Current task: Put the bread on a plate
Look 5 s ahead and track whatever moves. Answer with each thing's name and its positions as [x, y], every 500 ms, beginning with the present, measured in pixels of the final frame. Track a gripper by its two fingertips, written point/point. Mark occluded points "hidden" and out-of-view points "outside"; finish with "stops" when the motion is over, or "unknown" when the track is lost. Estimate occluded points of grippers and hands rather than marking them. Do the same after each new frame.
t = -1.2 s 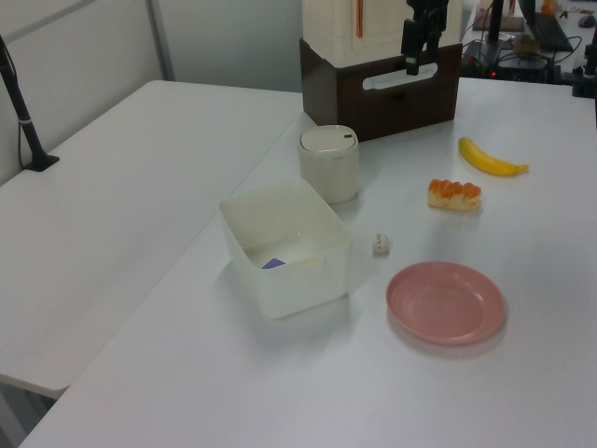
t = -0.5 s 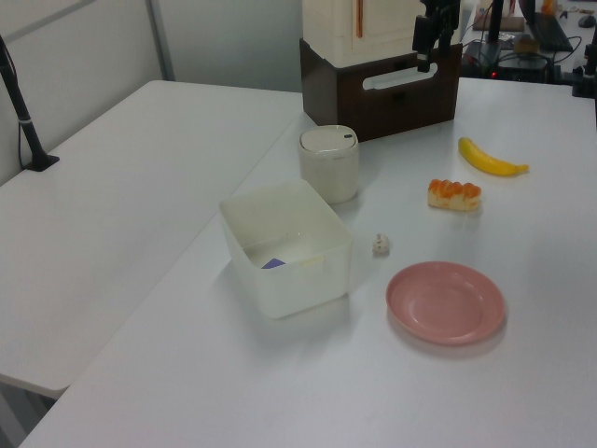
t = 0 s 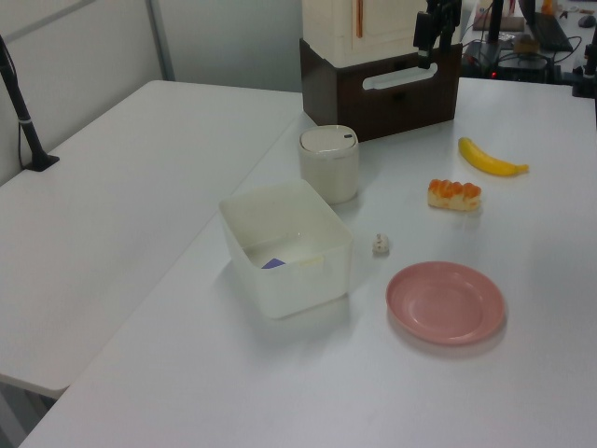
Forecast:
orange-topped bread loaf: [454, 195] [454, 195] [454, 195] [454, 195] [454, 195] [454, 195] [454, 195] [461, 192] [452, 185] [442, 187] [441, 255]
gripper: [443, 54]/[424, 69] [447, 63]/[434, 80] [436, 104]/[427, 123] [440, 117]/[433, 140] [440, 153]/[435, 179] [435, 169]/[431, 196] [437, 171]/[434, 198] [443, 184]/[443, 193] [434, 181]/[434, 186] [423, 162]/[422, 164] [426, 247]/[424, 251]

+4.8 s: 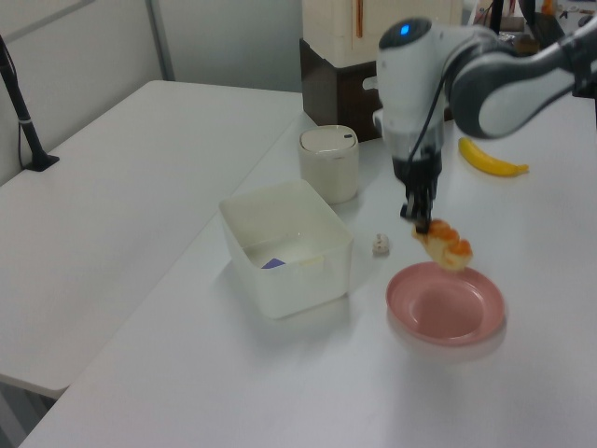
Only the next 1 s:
orange-topped bread loaf: [443, 245] [437, 276] [434, 290]
gripper: [425, 222]/[423, 226] [426, 251]/[420, 267] [424, 181]/[413, 215]

